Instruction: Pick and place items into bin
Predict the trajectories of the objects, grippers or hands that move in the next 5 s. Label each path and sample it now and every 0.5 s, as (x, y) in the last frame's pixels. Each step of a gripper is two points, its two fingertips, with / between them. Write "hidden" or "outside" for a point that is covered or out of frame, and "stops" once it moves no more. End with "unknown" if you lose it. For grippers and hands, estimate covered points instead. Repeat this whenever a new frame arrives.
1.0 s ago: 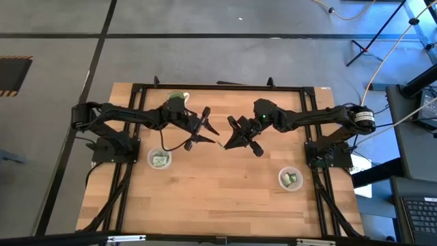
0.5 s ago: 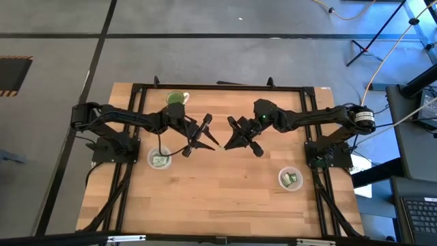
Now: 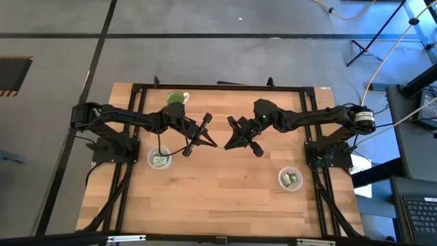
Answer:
small green and white packet: (221, 147) (219, 145) (197, 136) (171, 151) (166, 155) hidden hidden hidden (162, 156) stops
robot's left gripper: (217, 146)/(217, 147) (216, 145)/(216, 145) (195, 136)/(195, 136) (169, 151)/(169, 151) (159, 156)/(159, 156) (159, 157)/(160, 160) (174, 135)/(174, 140) (167, 106)/(167, 110) (166, 110)/(167, 113) (165, 112)/(166, 115) (171, 116)/(172, 119)
robot's right gripper: (225, 149)/(225, 149) (227, 148)/(223, 144) (229, 137)/(226, 131) (229, 127)/(227, 121) (229, 123)/(227, 118) (229, 124)/(227, 118) (228, 117)/(227, 112) (237, 101)/(237, 96) (252, 102)/(252, 96) (265, 107)/(265, 101) (271, 117)/(271, 110)

